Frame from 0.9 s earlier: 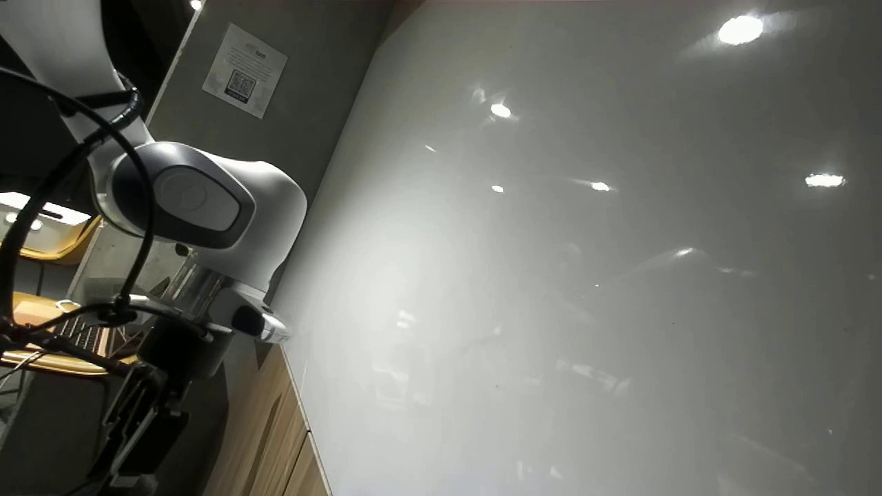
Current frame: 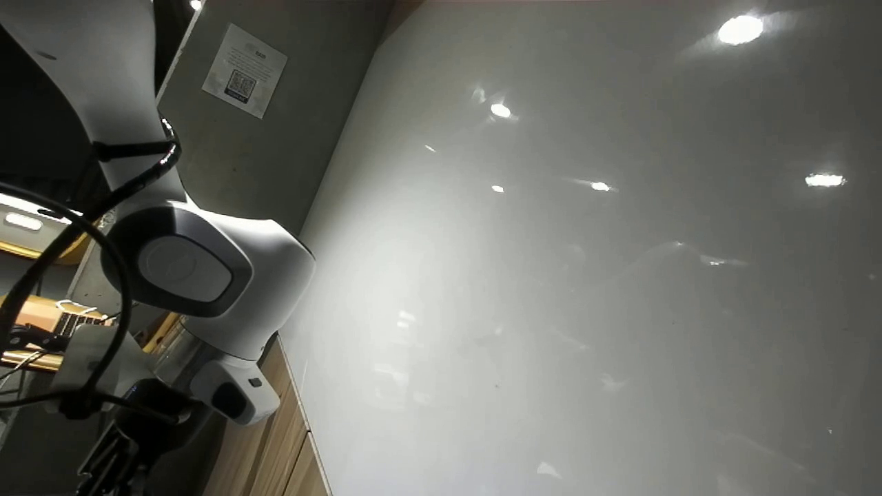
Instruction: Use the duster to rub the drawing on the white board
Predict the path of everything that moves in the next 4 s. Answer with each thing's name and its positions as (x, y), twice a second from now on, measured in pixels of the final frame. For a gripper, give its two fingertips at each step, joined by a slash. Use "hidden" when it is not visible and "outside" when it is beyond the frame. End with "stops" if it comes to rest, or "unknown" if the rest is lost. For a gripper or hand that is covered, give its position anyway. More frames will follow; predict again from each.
gripper: outside outside outside outside/(160, 471) (178, 441)/(166, 397) (156, 408)/(147, 367) stops

